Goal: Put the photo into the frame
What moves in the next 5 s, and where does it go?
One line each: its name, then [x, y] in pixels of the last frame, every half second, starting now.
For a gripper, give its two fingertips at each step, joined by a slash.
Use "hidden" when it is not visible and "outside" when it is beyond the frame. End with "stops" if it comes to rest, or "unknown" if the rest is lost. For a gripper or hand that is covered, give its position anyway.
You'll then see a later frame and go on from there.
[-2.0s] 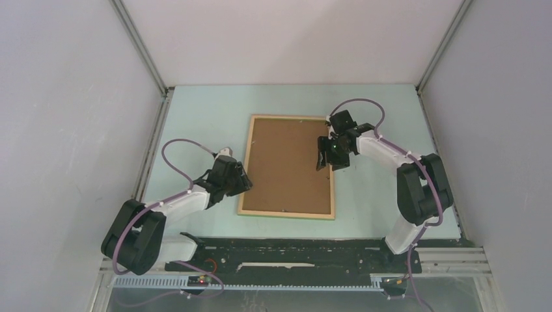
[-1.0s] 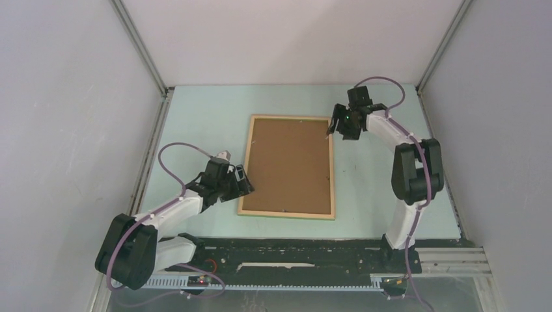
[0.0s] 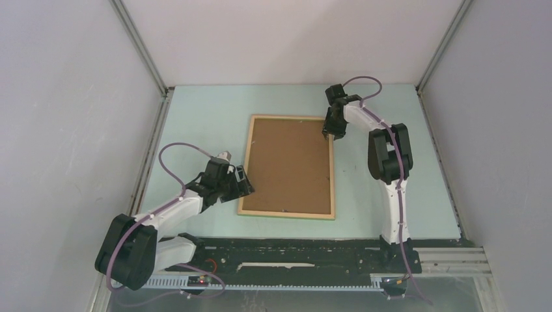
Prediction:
green wooden picture frame: [289, 165] [289, 165] [289, 165] [290, 164] [291, 164] [287, 163] [283, 161] stops
robot's left gripper: [237, 195]/[253, 190] [237, 194]/[253, 189] [237, 194]/[253, 189] [236, 193]/[252, 186] [243, 187]/[258, 180] [236, 186]/[253, 181] [293, 196]/[305, 218] [303, 198]/[310, 220] [303, 191]/[317, 203] [312, 197]/[325, 202] [312, 194]/[323, 197]
robot's right gripper: [327, 137]/[335, 139] [332, 138]/[332, 138] [327, 136]/[334, 138] [322, 159]/[337, 161] [329, 190]/[339, 190] [333, 189]/[333, 189] [329, 179]/[329, 179] [327, 176]/[327, 176] [327, 181]/[339, 186] [348, 177]/[360, 183] [347, 182]/[359, 188]

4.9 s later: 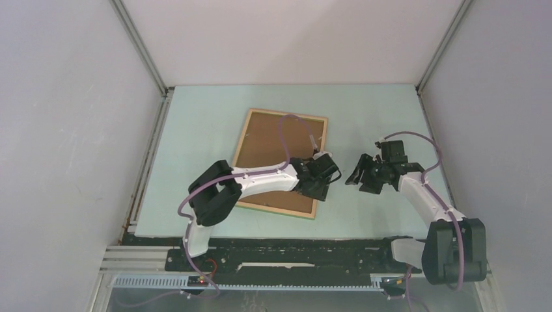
green wooden picture frame: [279, 160] [279, 160] [279, 160] [279, 160] [279, 160] [279, 160] [279, 162] [279, 161] [276, 156] [275, 143] [292, 108]
robot's left gripper: [310, 194]/[322, 198] [314, 192]/[321, 194] [312, 185]/[320, 188] [294, 183]/[315, 191] [276, 183]/[299, 194] [274, 182]/[296, 194] [286, 194]/[301, 217] [296, 208]/[302, 231] [296, 201]/[298, 204] [292, 181]/[293, 183] [278, 141]/[281, 143]
robot's right gripper: [347, 182]/[359, 188] [349, 184]/[361, 191] [337, 172]/[345, 184] [317, 168]/[328, 176] [321, 169]/[322, 169] [320, 170]/[321, 170] [322, 172]/[322, 172] [321, 172]/[321, 172] [319, 167]/[319, 167] [318, 141]/[332, 146] [353, 139]/[367, 146]

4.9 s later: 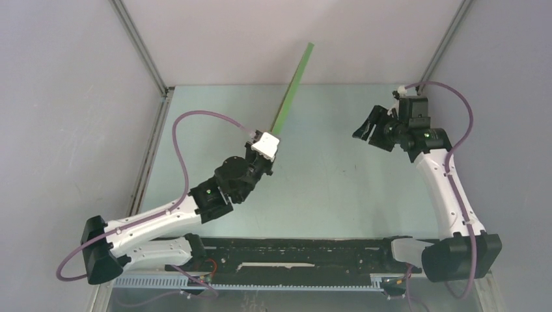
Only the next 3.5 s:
green wooden picture frame: [288, 103] [316, 137] [331, 138] [344, 143] [357, 150] [369, 157] [372, 161] [368, 162]
robot's left gripper: [276, 141]/[279, 143] [279, 146]/[281, 147] [278, 137]/[279, 136] [317, 151]/[318, 149] [325, 157]/[326, 156] [321, 161]/[322, 159] [310, 175]/[314, 169] [286, 180]/[301, 166]
robot's right gripper: [354, 135]/[368, 141] [351, 148]/[364, 155] [352, 155]/[366, 161] [359, 157]/[372, 163] [360, 160]/[374, 166] stops

